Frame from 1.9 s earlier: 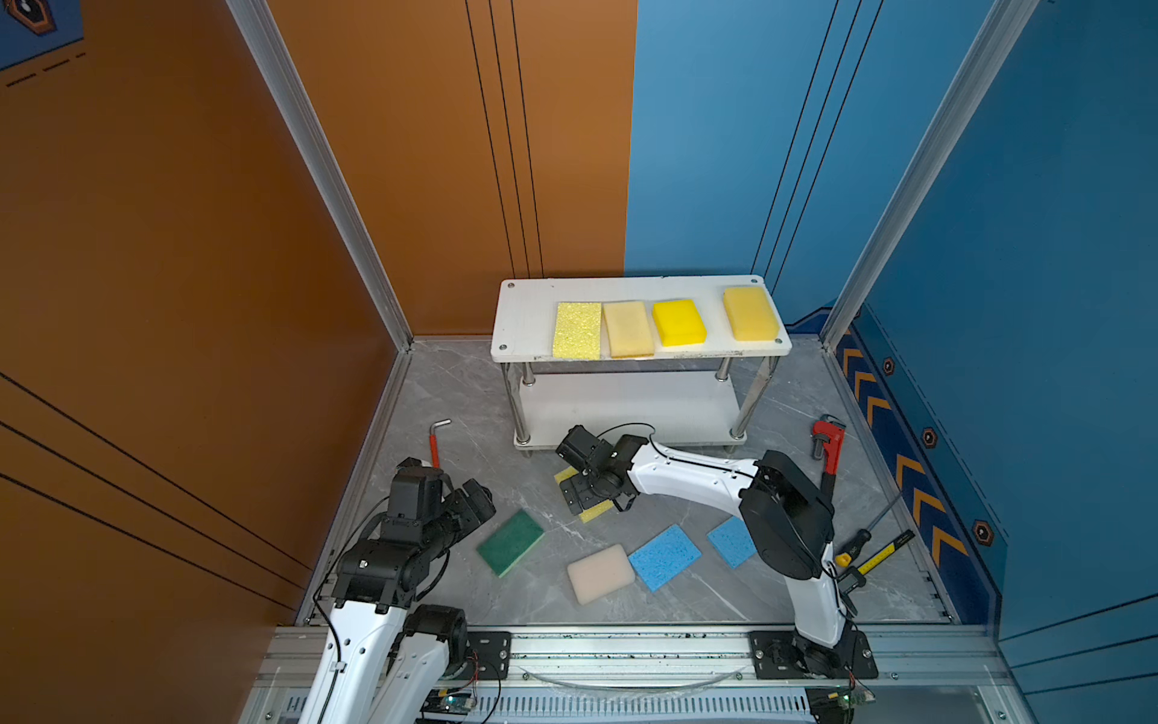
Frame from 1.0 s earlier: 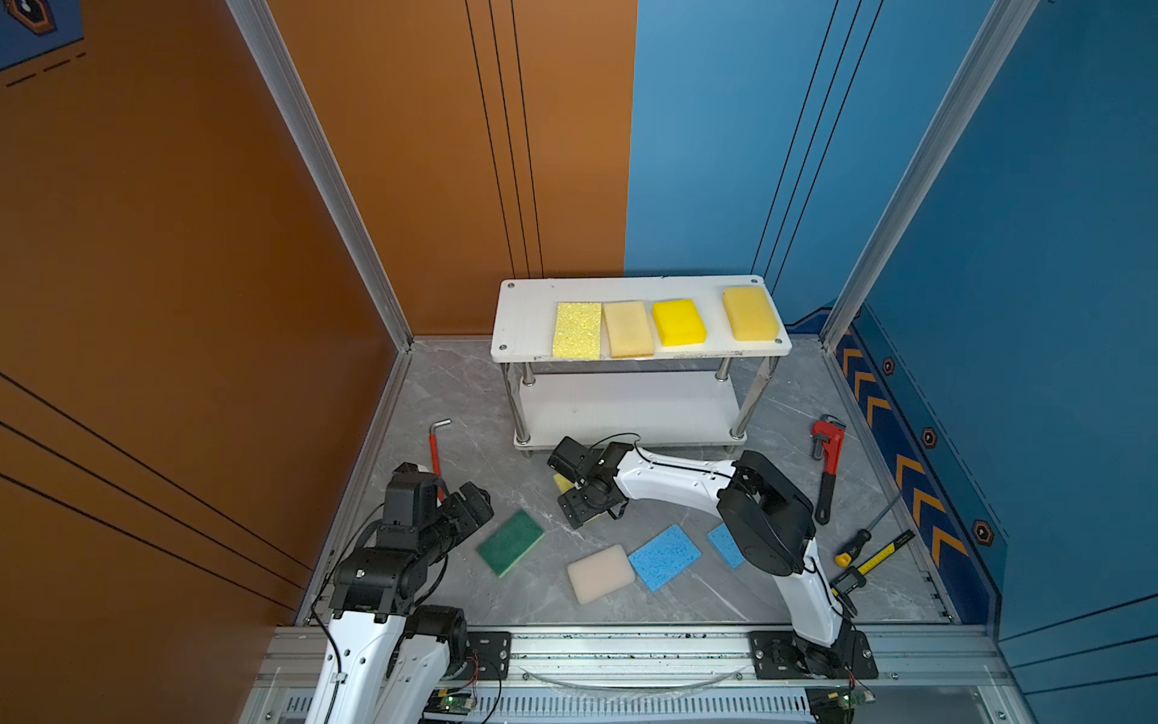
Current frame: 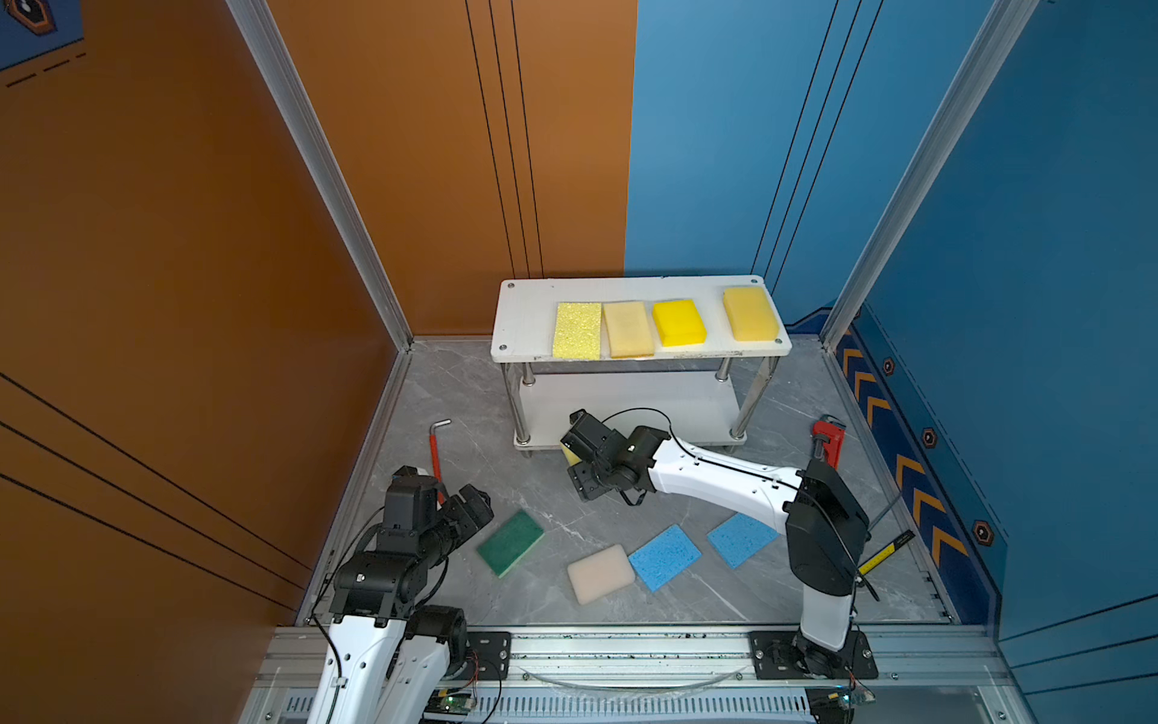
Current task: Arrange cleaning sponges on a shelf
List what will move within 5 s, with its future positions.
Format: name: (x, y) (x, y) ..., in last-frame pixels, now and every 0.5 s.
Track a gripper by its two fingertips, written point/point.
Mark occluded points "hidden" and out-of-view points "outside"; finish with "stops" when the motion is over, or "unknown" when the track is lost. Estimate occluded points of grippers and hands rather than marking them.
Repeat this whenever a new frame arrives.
yellow porous sponge: (584, 462) (581, 443) (578, 427) stops
robot's left gripper: (450, 528)/(488, 498) (450, 534)/(488, 503) (450, 535)/(488, 504) (450, 535)/(488, 504) (449, 535)/(488, 504) (448, 534)/(487, 504) (449, 534)/(489, 505) (489, 533)/(536, 524) (588, 538)/(625, 576) (595, 547)/(623, 592) (580, 564)/(606, 609)
robot's right gripper: (580, 481)/(610, 465) (578, 446)/(609, 434) (571, 444)/(609, 431) (588, 458)/(621, 447) (597, 463)/(603, 461) (583, 461)/(590, 460) (570, 457)/(583, 454) (586, 493)/(623, 481) (664, 490)/(710, 495) (690, 500)/(736, 510) (692, 498)/(738, 509)

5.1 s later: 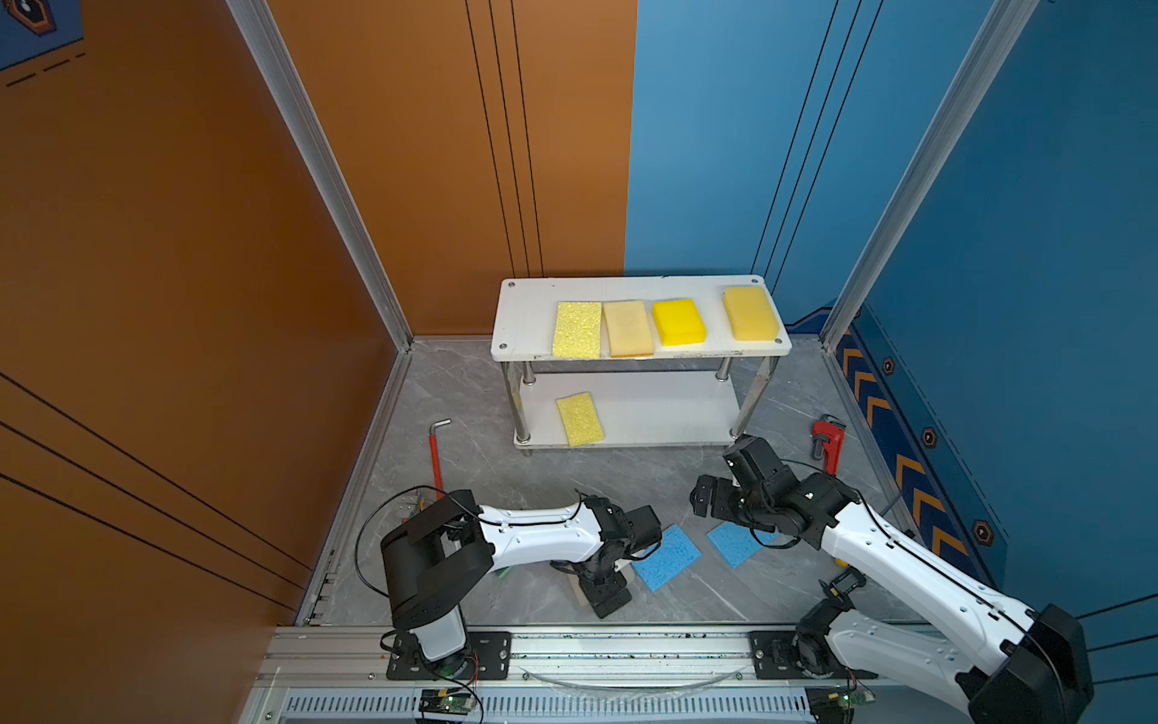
pale pink sponge: (601, 574) (601, 573) (601, 572) (597, 544) (601, 516) (604, 476) (610, 443) (618, 437) (626, 430) stops
robot's left gripper: (580, 565)/(606, 610) (582, 569)/(604, 602) (580, 561)/(601, 587) (577, 539)/(603, 560) (583, 526)/(612, 538) (590, 493)/(618, 494) (599, 449)/(627, 447) (608, 437)/(636, 434) (610, 429)/(647, 426) (603, 430)/(646, 425) (581, 458)/(627, 456)
robot's right gripper: (692, 498)/(738, 509) (690, 497)/(736, 508) (680, 491)/(725, 501) (671, 487)/(716, 496) (662, 488)/(707, 496) (664, 482)/(708, 491) (663, 482)/(707, 489) (659, 481)/(702, 488) (659, 481)/(702, 487) (654, 481)/(698, 487) (636, 480)/(677, 486)

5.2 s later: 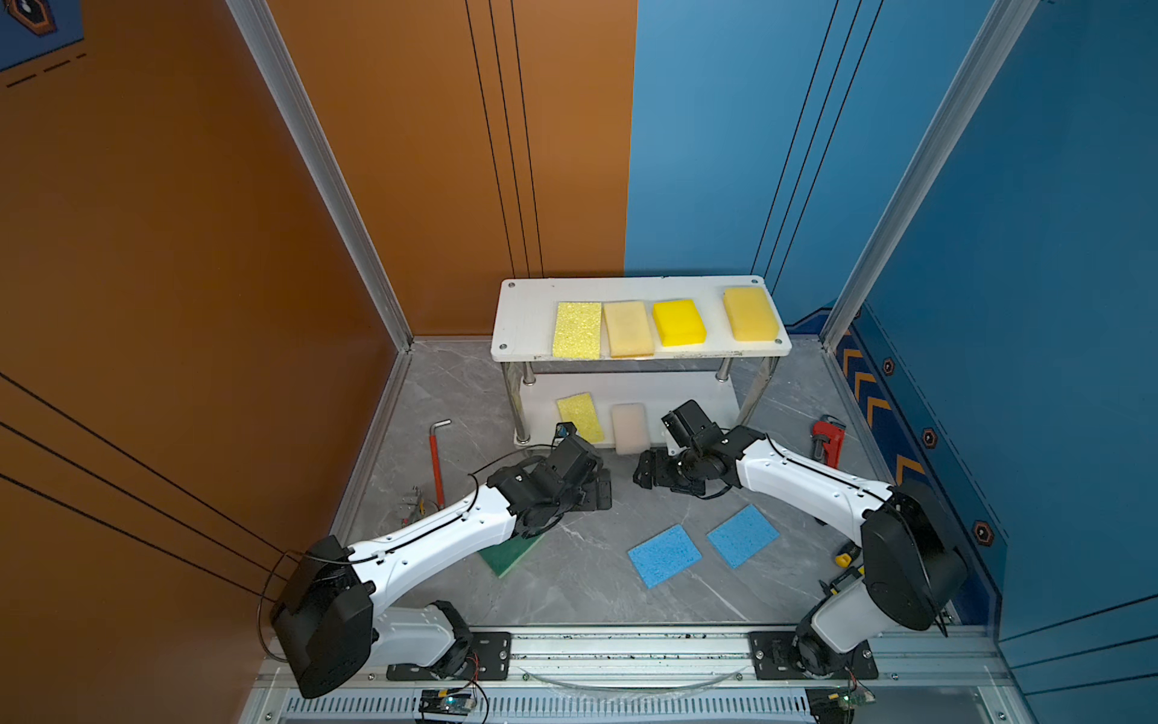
robot's left gripper: (562, 486)/(608, 484) (520, 499)/(566, 488) (498, 510)/(542, 492) (493, 513)/(537, 496) (493, 507)/(537, 490) (487, 509)/(531, 491) (484, 507)/(528, 489) (476, 515)/(520, 493) (472, 520)/(516, 497) (472, 520)/(516, 498) (487, 530)/(535, 521)
robot's right gripper: (635, 478)/(670, 484) (639, 471)/(648, 473) (629, 458)/(636, 460) (618, 457)/(625, 459) (630, 443)/(637, 446) (626, 425)/(631, 428) (587, 441)/(591, 442) (573, 439)/(577, 441) (567, 438)/(572, 439) (553, 441)/(557, 443) (579, 444)/(595, 449)

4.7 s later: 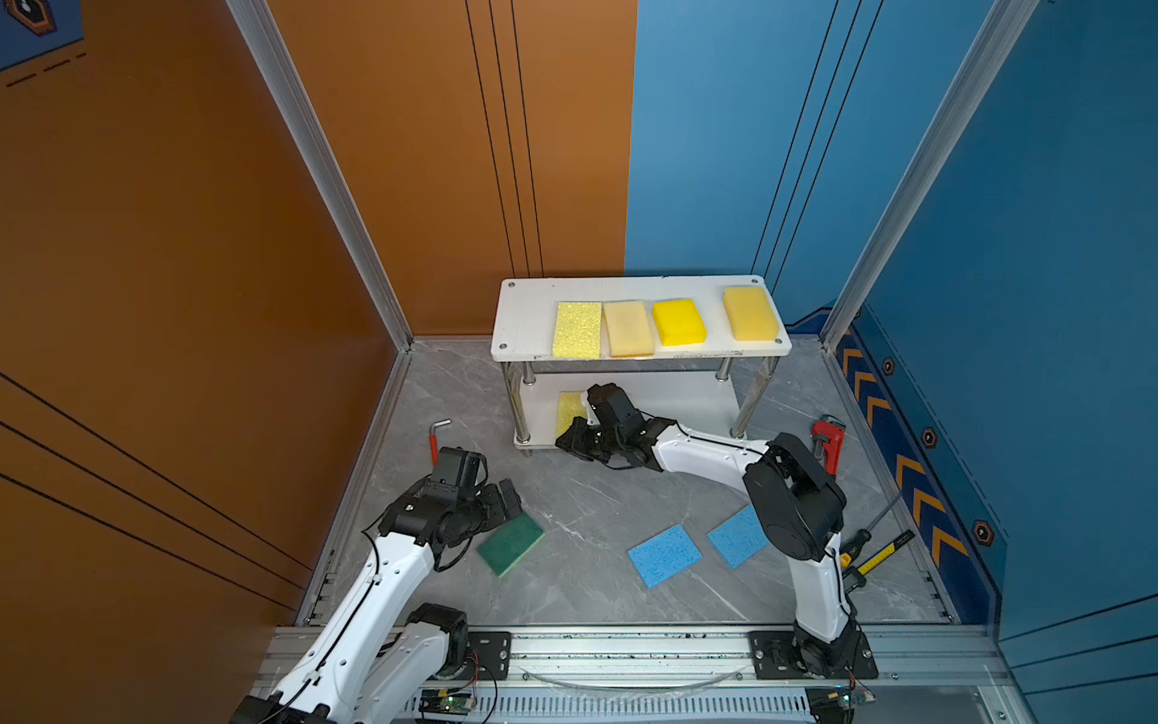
green scouring sponge: (510, 541) (510, 541) (510, 541) (510, 541) (510, 541) (511, 543) (512, 545) (513, 546) (544, 535) (555, 530) (555, 530)
robot's left gripper: (475, 521)/(519, 501) (485, 537)/(534, 532) (495, 523)/(542, 533) (496, 530)/(541, 541) (497, 534)/(542, 546) (500, 536)/(542, 547) (500, 537)/(542, 547) (501, 537)/(542, 547) (524, 530)/(559, 539) (562, 501)/(607, 513) (534, 522)/(577, 541)
robot's right gripper: (557, 442)/(561, 444) (605, 451)/(625, 458) (645, 453)/(669, 466) (653, 454)/(678, 468) (649, 434)/(656, 439) (640, 420)/(644, 424) (623, 416)/(627, 420) (634, 420)/(638, 423) (652, 434)/(656, 437) (663, 447)/(674, 455) (669, 454)/(685, 465)

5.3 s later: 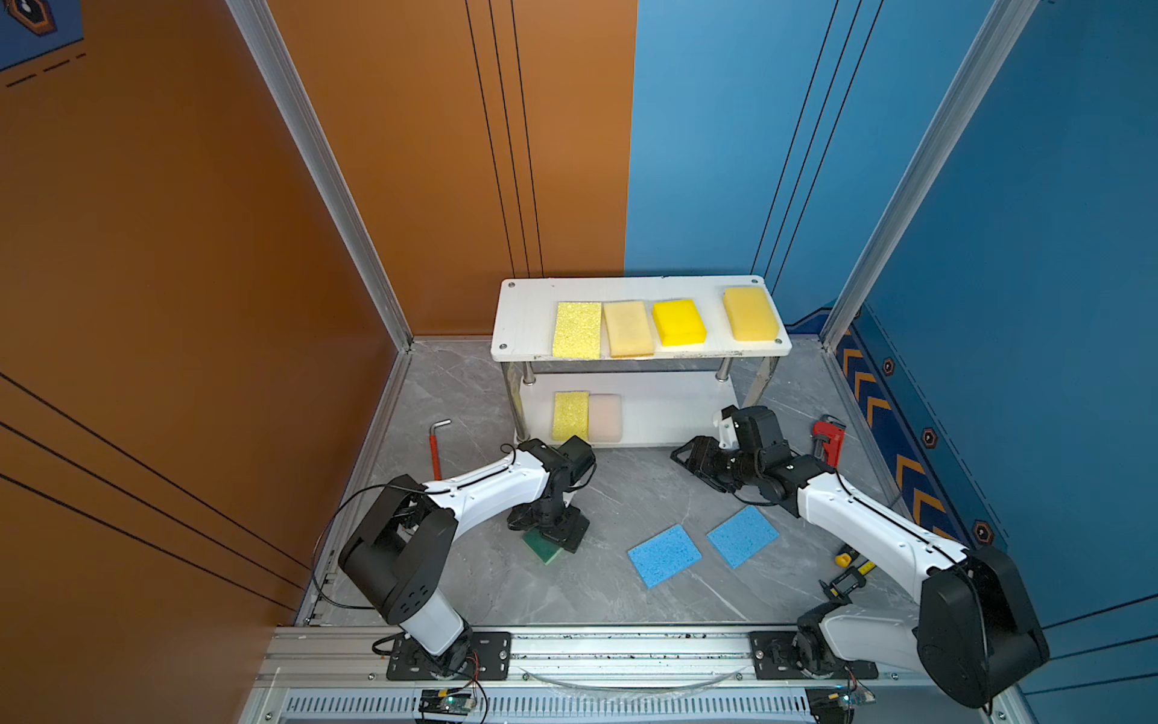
green scouring sponge: (555, 530) (559, 530) (584, 515) (629, 465) (639, 453) (641, 454) (644, 450) (642, 436) (638, 420) stops
robot's left gripper: (530, 528)/(572, 548) (534, 540)/(567, 557) (564, 529)/(595, 544) (609, 482)/(642, 488) (622, 475)/(656, 480) (625, 477)/(659, 482) (620, 475)/(663, 481) (555, 503)/(601, 502) (530, 508)/(576, 501) (523, 512)/(568, 501) (518, 516)/(563, 504)
robot's right gripper: (672, 456)/(690, 468) (678, 454)/(695, 467) (685, 455)/(703, 468) (699, 459)/(716, 473) (667, 460)/(680, 472) (649, 452)/(660, 462) (647, 451)/(650, 455) (649, 436)/(652, 439) (643, 413)/(646, 417) stops

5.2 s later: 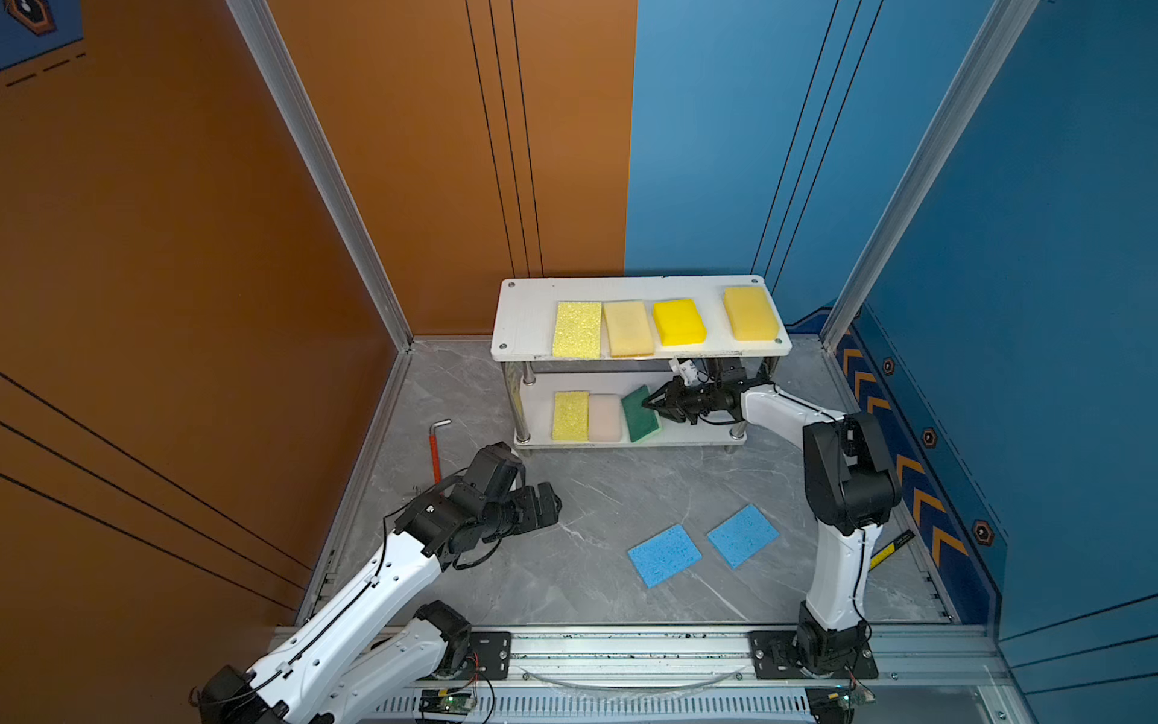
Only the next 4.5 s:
robot's left gripper: (516, 517)/(560, 504) (510, 520)/(554, 505) (508, 521)/(552, 505) (507, 521)/(551, 505) (505, 526)/(548, 510) (505, 531)/(548, 514) stops

